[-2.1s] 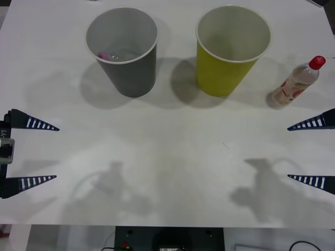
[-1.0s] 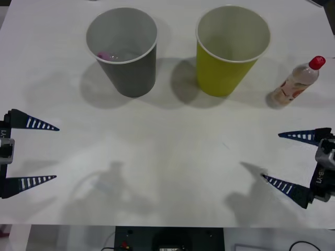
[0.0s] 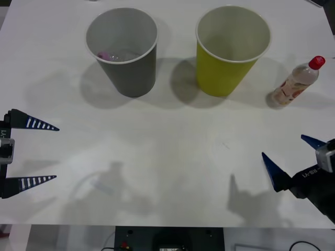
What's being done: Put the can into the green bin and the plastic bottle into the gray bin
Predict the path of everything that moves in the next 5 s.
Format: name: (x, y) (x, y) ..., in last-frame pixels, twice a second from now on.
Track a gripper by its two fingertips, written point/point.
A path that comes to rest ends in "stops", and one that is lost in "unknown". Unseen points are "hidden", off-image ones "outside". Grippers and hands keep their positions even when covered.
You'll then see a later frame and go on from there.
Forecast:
robot's right gripper: (266, 153)/(302, 138) (278, 144)/(317, 139) (287, 133)/(324, 133) (293, 125)/(330, 124) (290, 115)/(327, 116) (288, 103)/(323, 104) (285, 90)/(319, 92) (282, 81)/(315, 84) (280, 76)/(310, 79) (291, 77)/(299, 78) (289, 78)/(296, 78)

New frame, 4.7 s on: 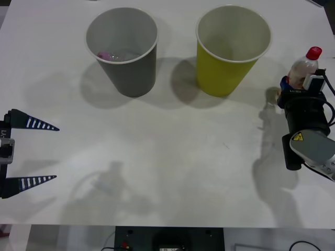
plastic bottle with red cap: (297, 79) (298, 85) (299, 91) (301, 97) (312, 104) (317, 96) (303, 67) (271, 35) (231, 16) (190, 3) (154, 0)
robot's right gripper: (290, 77)/(298, 78) (287, 79)/(295, 79) (286, 87)/(294, 85) (290, 102)/(297, 98) (298, 114)/(305, 109) (304, 109)/(310, 104) (291, 80)/(297, 76) (259, 53)/(265, 45) (220, 31)/(225, 22) (180, 1)/outside outside

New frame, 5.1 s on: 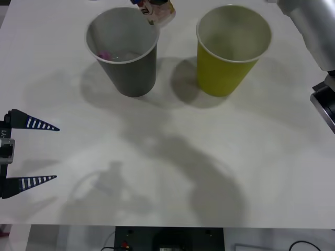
plastic bottle with red cap: (144, 0) (125, 1) (121, 12) (124, 20) (127, 27) (130, 34) stops
robot's right gripper: outside outside (107, 4)/outside (101, 12)/outside (135, 7)/outside (178, 29)/outside (222, 68)/(236, 26) (253, 111)/(258, 65) (278, 151)/(277, 103) (288, 170)/(286, 122) (286, 176)/(284, 130)

